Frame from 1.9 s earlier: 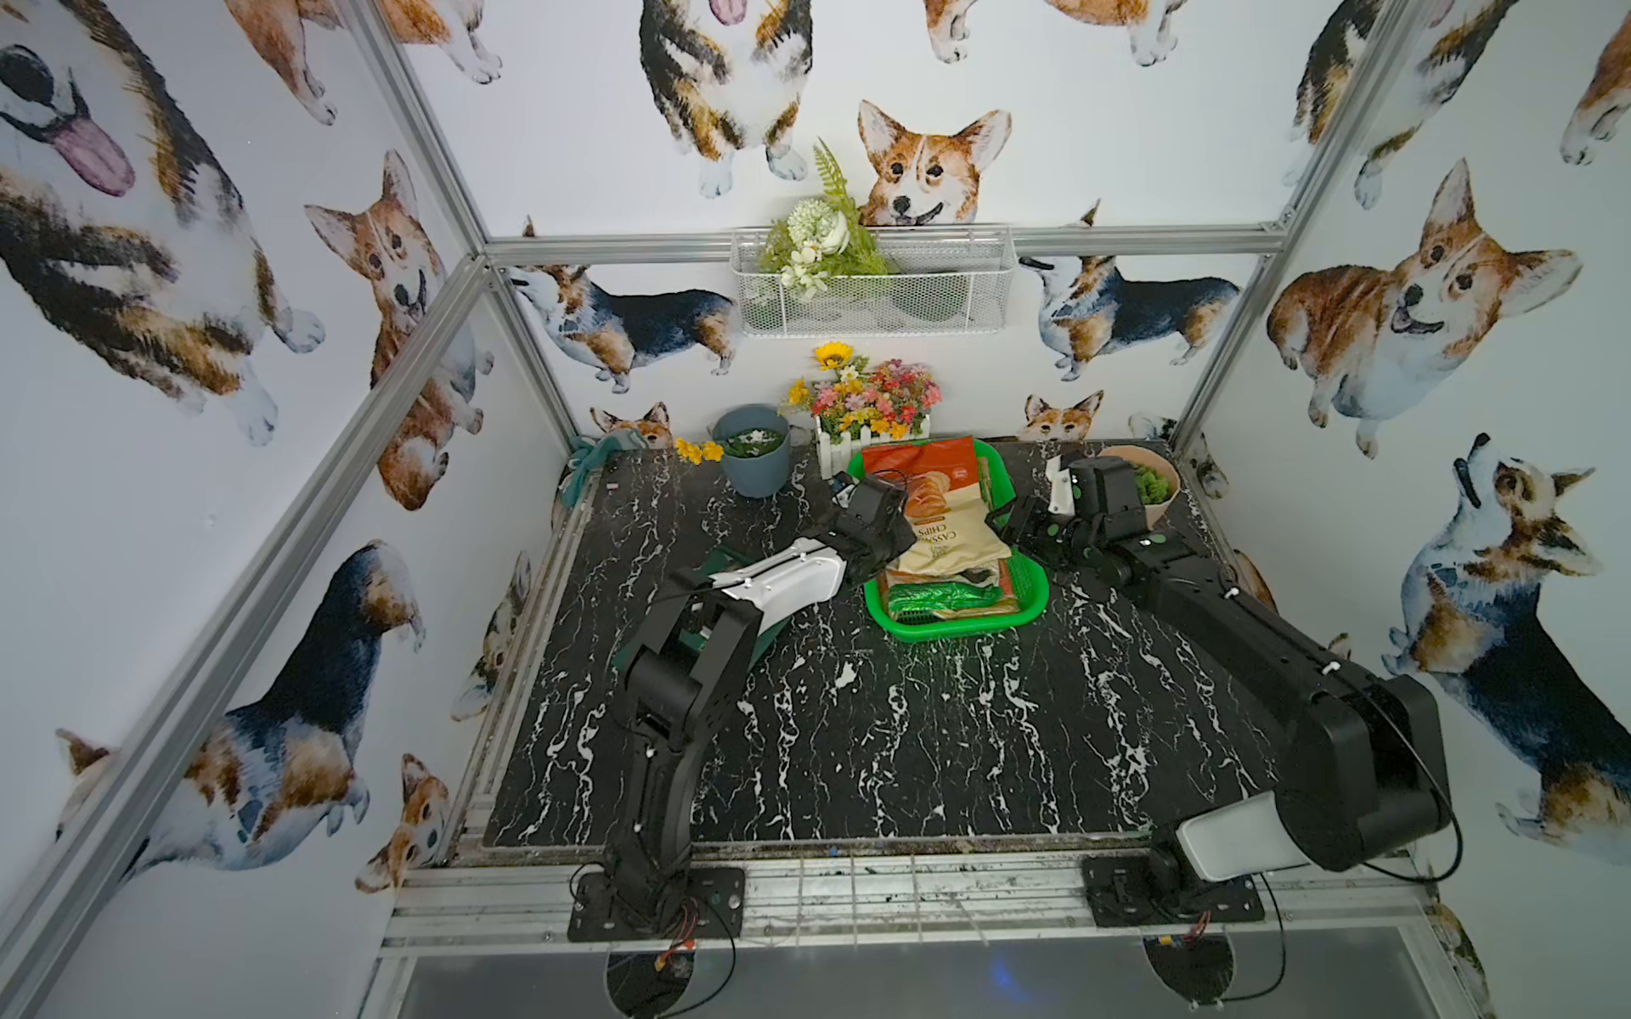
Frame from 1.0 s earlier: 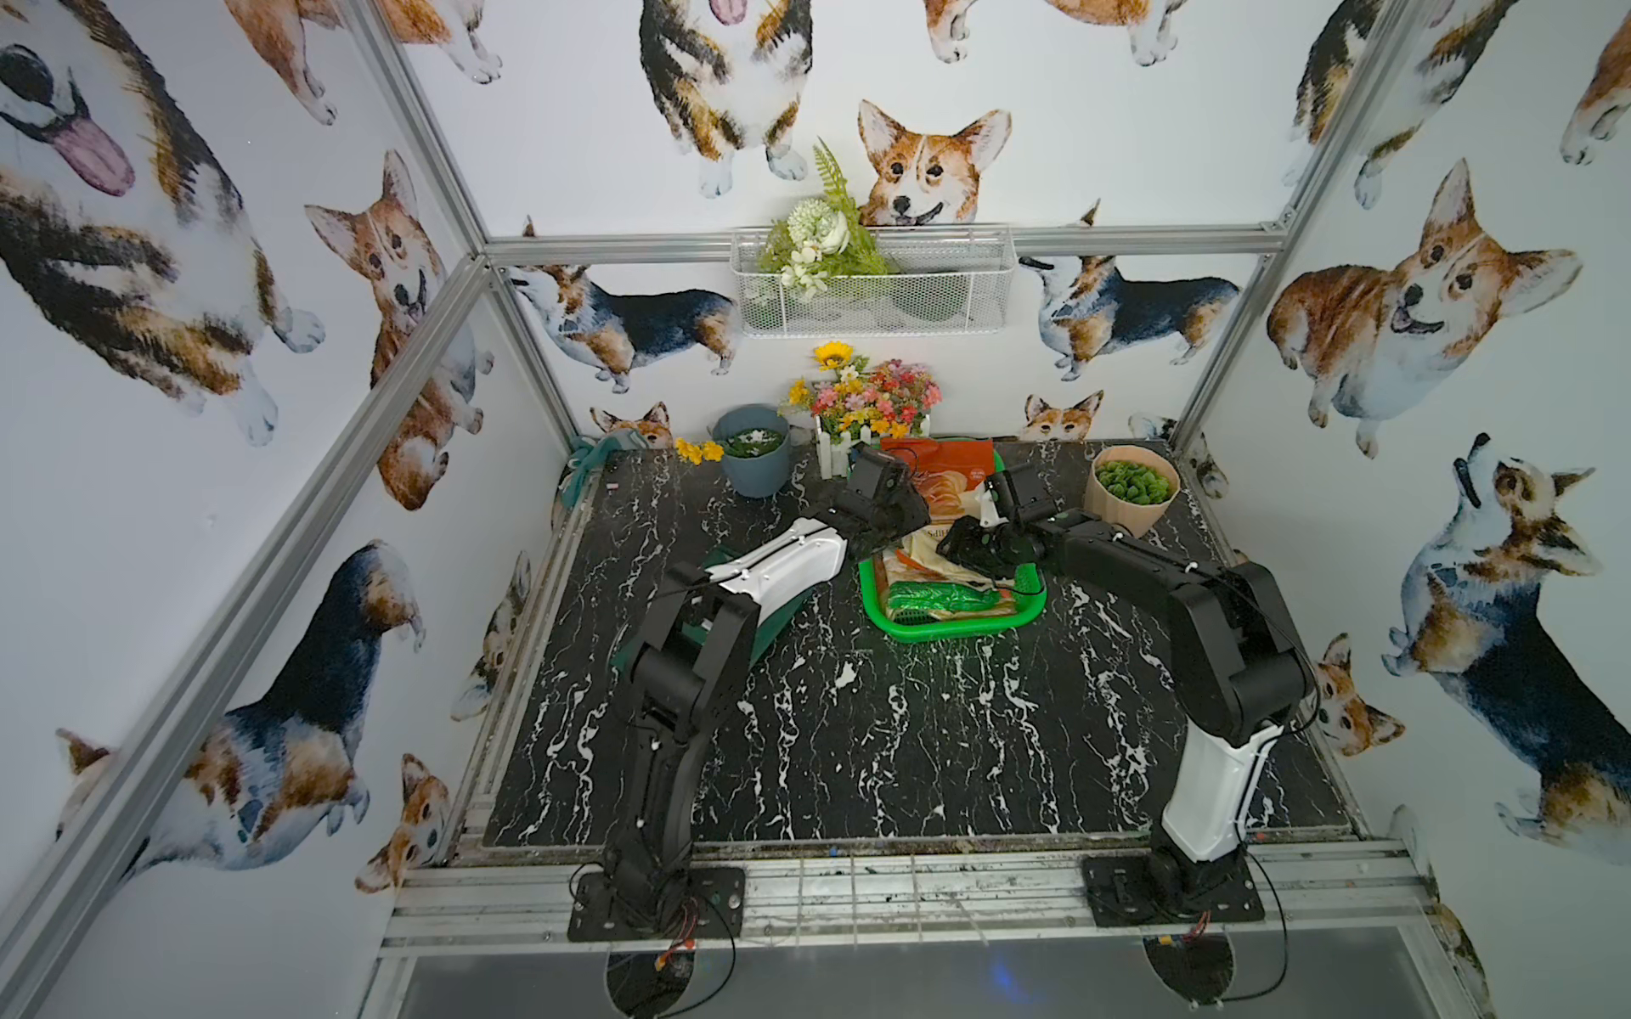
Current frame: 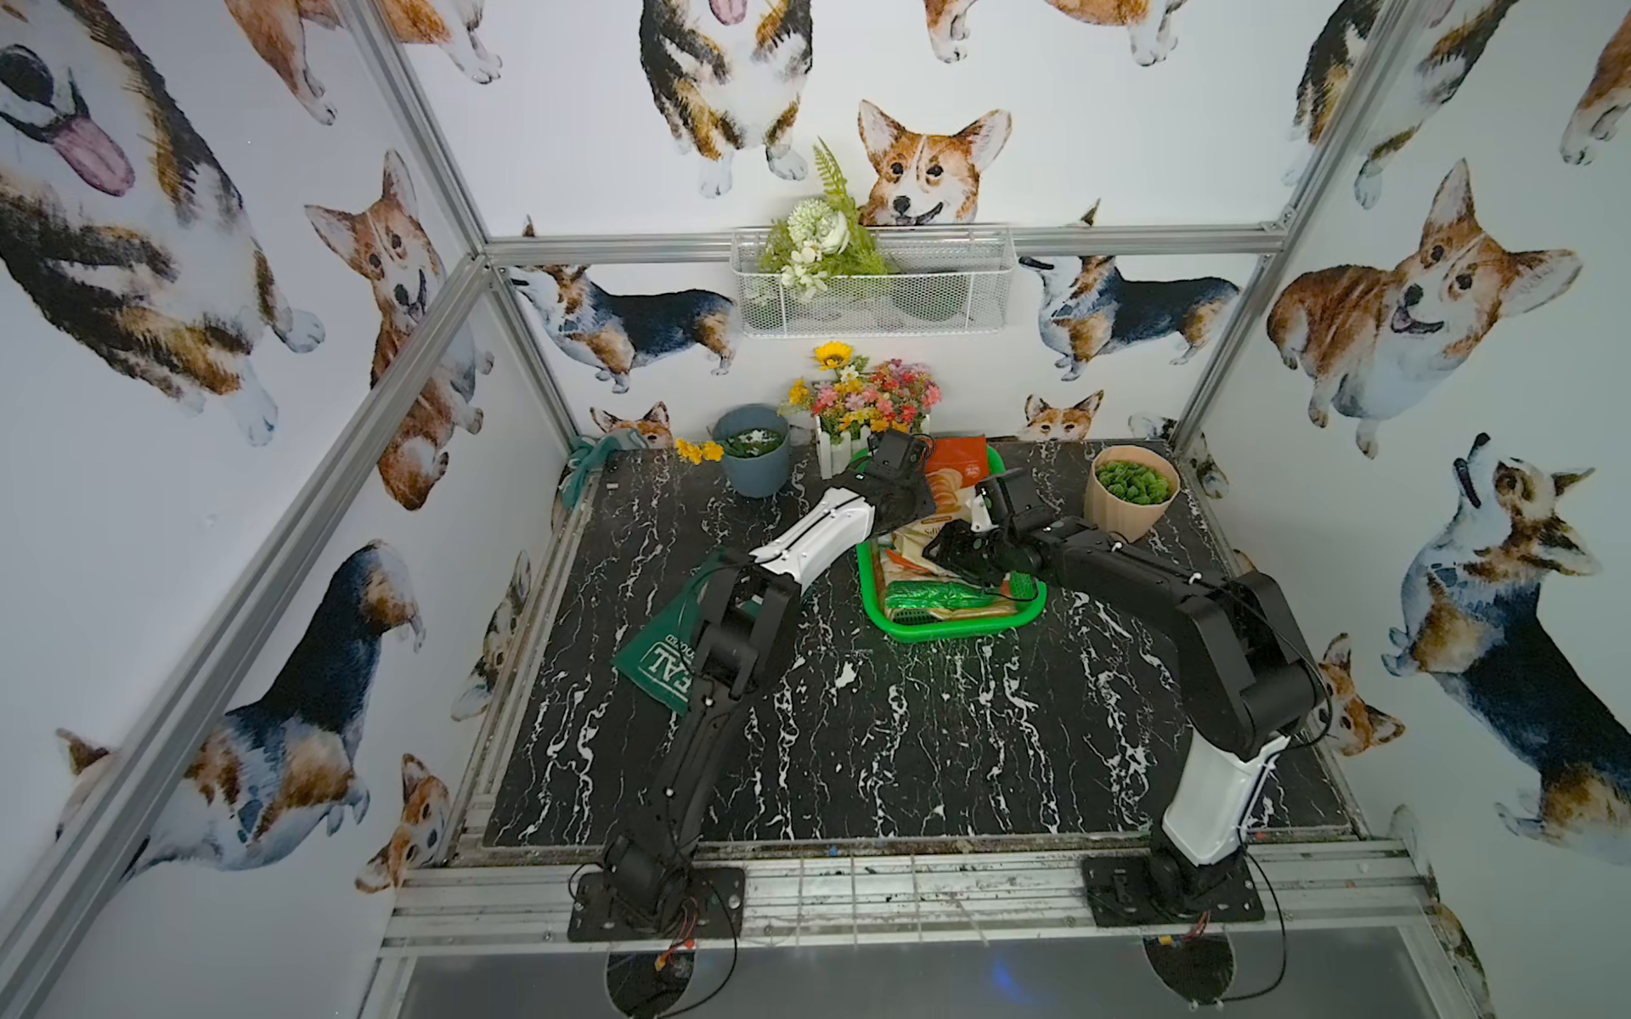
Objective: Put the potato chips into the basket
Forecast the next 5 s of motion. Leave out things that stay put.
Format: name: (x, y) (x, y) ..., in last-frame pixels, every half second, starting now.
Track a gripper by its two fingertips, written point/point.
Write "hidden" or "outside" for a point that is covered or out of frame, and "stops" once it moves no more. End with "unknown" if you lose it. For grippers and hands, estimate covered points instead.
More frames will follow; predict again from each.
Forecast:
dark green chips bag: (714, 632) (714, 632) (714, 632) (714, 632) (714, 632) (714, 631) (714, 629) (700, 622) (759, 578) (836, 536) (870, 513)
robot's left gripper: (908, 509)/(928, 501) (905, 526)/(925, 517) (906, 537)/(926, 529) (882, 510)/(905, 501) (661, 554)/(689, 533) (605, 578)/(635, 555) (615, 578)/(645, 556) (627, 583)/(656, 561) stops
robot's right gripper: (925, 553)/(947, 563) (949, 489)/(970, 500) (938, 506)/(959, 515) (942, 481)/(965, 490) (842, 572)/(873, 571) (773, 638)/(801, 646) (753, 642)/(774, 651) (742, 605)/(743, 606) (761, 495)/(761, 495) (852, 454)/(852, 454) (888, 465)/(889, 466)

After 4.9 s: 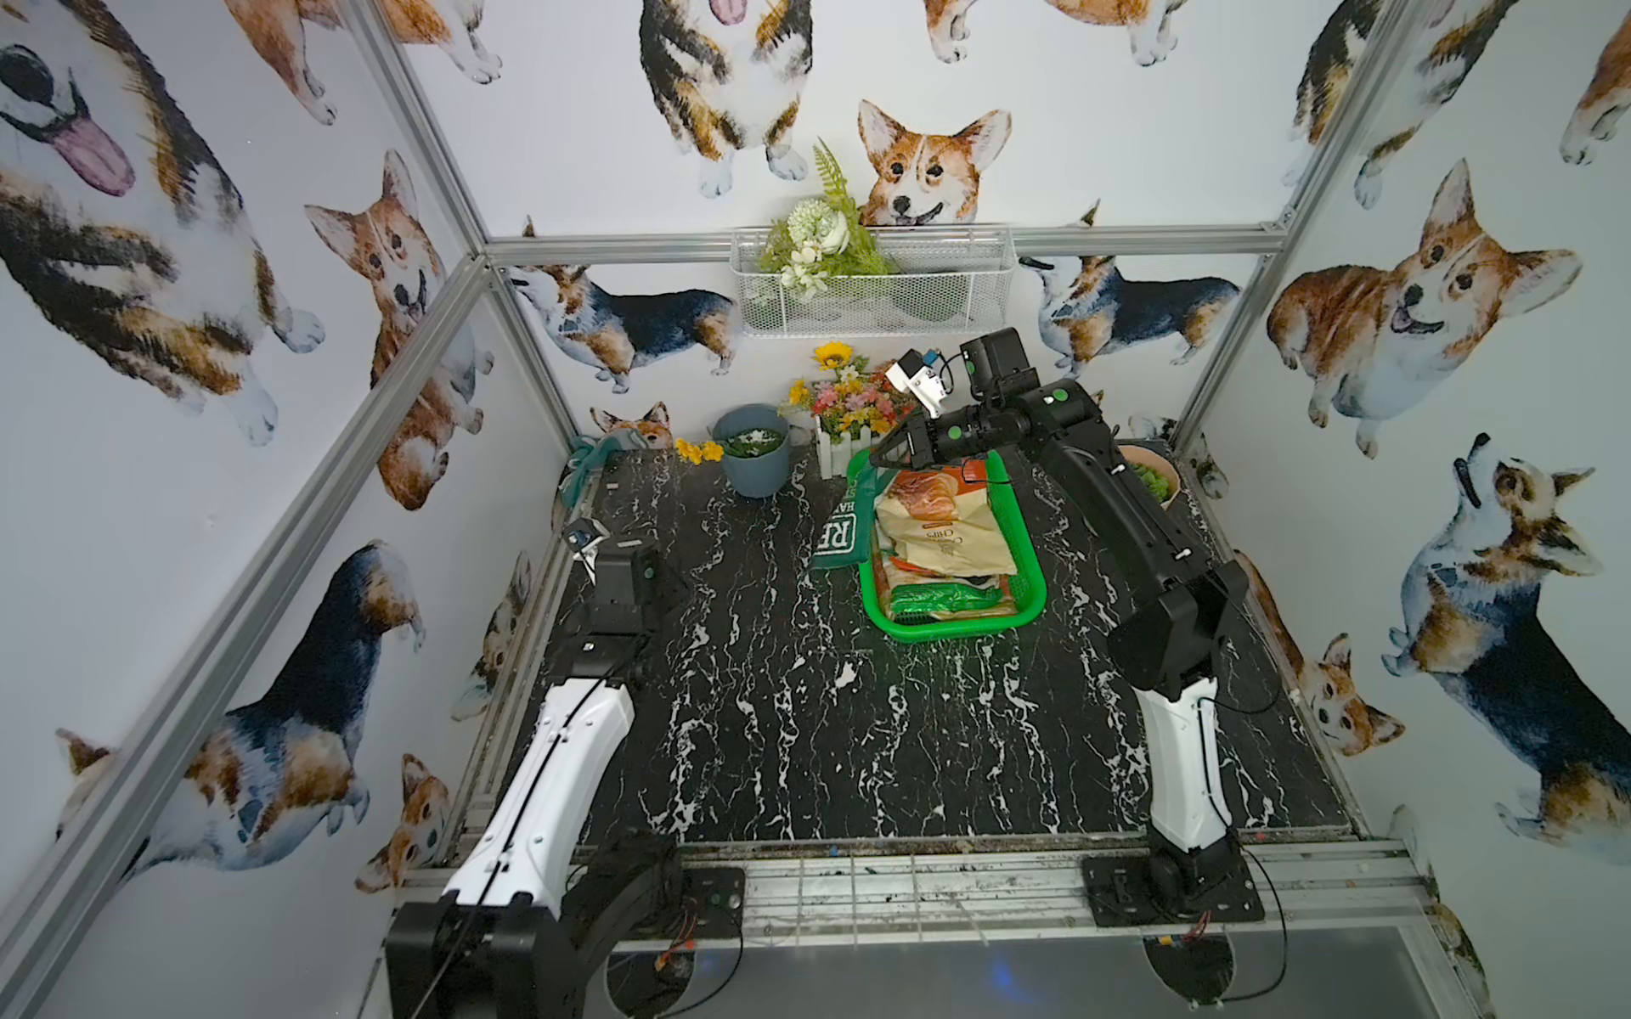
dark green chips bag: (856, 509) (907, 524) (932, 542) stops
robot's left gripper: (628, 584)/(658, 561) (635, 578)/(664, 556) (634, 580)/(664, 557) (636, 581)/(665, 558) (642, 586)/(670, 563) (648, 594)/(675, 571) (646, 582)/(675, 560) (622, 548)/(659, 530) (618, 607)/(659, 593) (634, 606)/(673, 595) (665, 593)/(705, 590)
robot's right gripper: (873, 458)/(873, 458) (946, 481)/(946, 481) (976, 515)/(976, 515) (987, 496)/(997, 497) (932, 531)/(956, 530) (921, 528)/(946, 527) (887, 542)/(910, 541) (1027, 487)/(1054, 496) (1129, 576)/(1179, 596) (1111, 586)/(1165, 597) (1091, 597)/(1144, 599)

